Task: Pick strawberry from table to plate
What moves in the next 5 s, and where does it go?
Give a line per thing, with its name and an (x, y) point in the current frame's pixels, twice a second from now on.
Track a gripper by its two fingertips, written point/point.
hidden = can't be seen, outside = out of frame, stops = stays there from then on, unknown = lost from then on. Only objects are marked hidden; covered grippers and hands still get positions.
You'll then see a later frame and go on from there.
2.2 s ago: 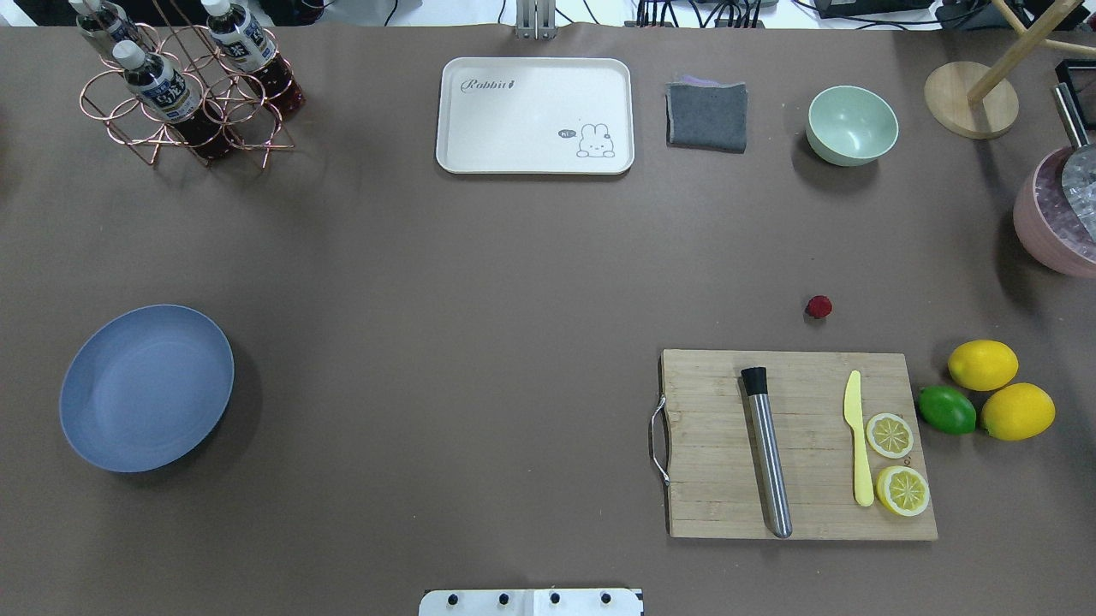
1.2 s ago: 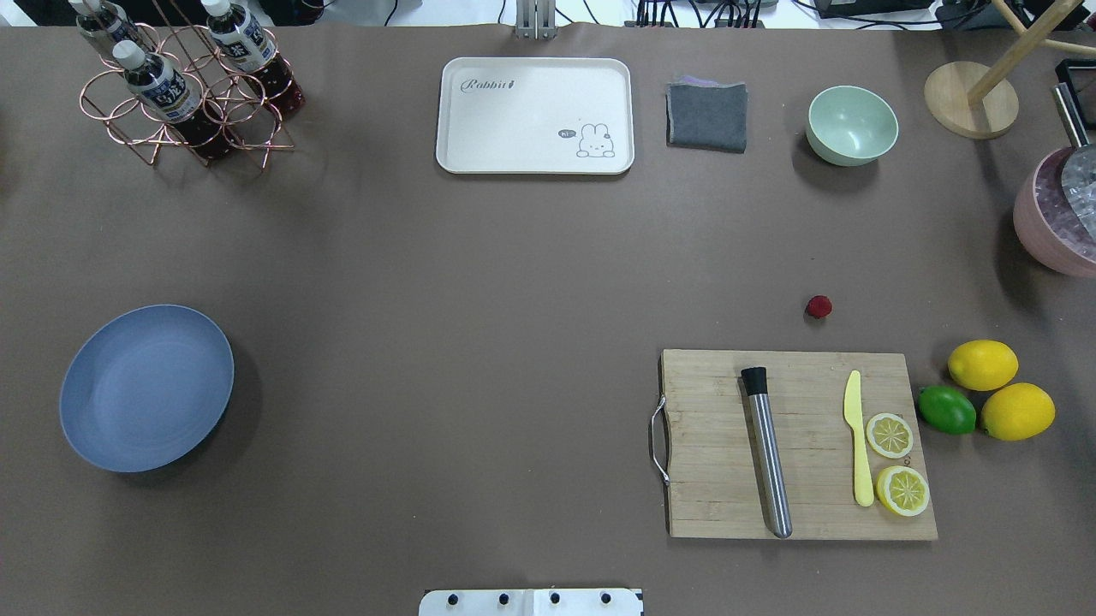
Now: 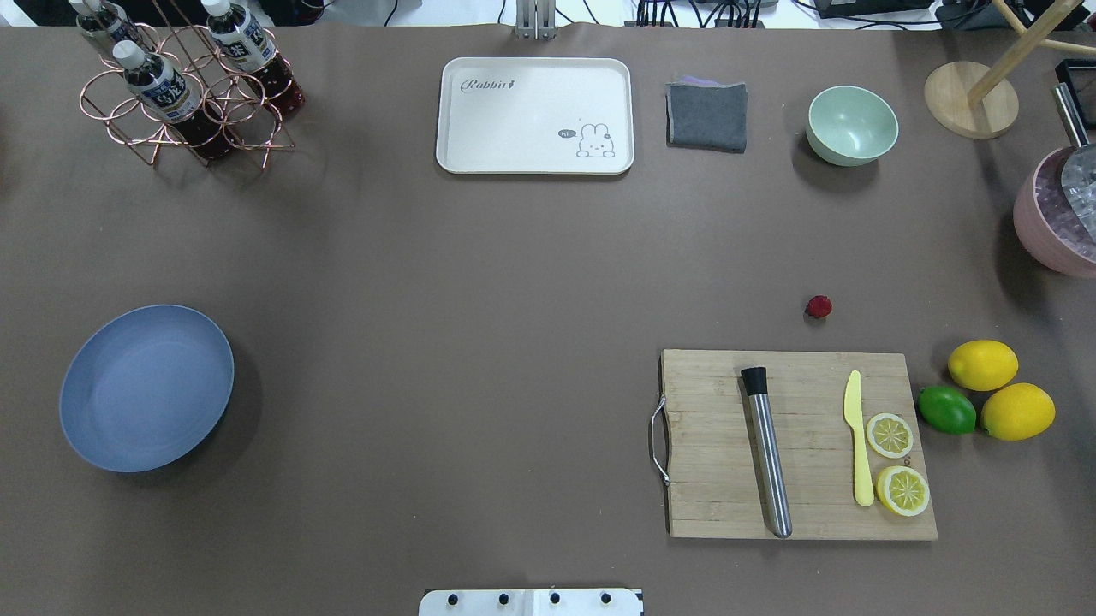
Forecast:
blue plate: (147, 388) (147, 388) (147, 388) (147, 388) (147, 388) (155, 378) (196, 365) (268, 323) (393, 308) (491, 337) (505, 340)
robot's left gripper: outside outside outside (27, 327)/(84, 332) (73, 358)/(120, 362) (99, 367)/(106, 367) (140, 352)/(145, 353) (249, 293)/(252, 293) (368, 321)/(371, 320) (424, 348)/(427, 347) (427, 354)/(445, 349)
robot's right gripper: outside outside outside outside outside outside (999, 190)/(1055, 190) (870, 217)/(924, 214) (815, 273)/(865, 265) (799, 307)/(845, 298) (811, 304)/(831, 299)

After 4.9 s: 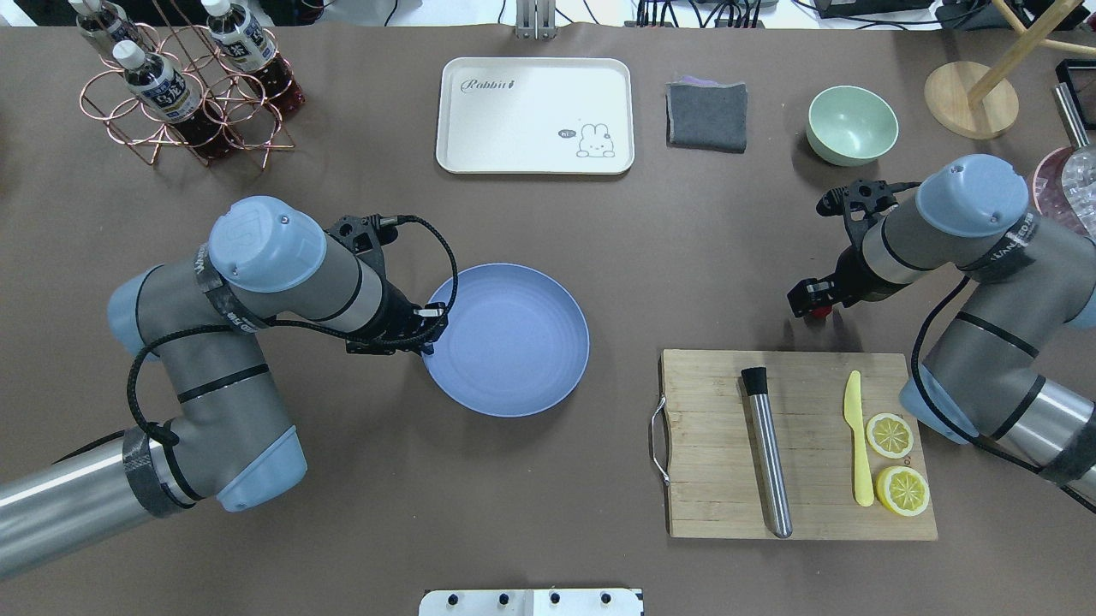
red strawberry: (819, 308) (795, 273) (684, 279) hidden hidden hidden hidden (514, 351) stops
robot's left gripper: (430, 352)/(440, 349) (411, 356)/(459, 343) (348, 288)/(407, 274) (174, 226)/(235, 223) (88, 211)/(150, 212) (74, 213)/(136, 214) (3, 181)/(69, 187) outside outside outside outside
robot's right gripper: (803, 309)/(837, 301) (787, 278)/(807, 274) (688, 263)/(709, 262) (559, 317)/(582, 318) (501, 345)/(523, 346) (492, 347)/(533, 349) (584, 251)/(650, 256) (858, 180)/(923, 170) outside outside outside

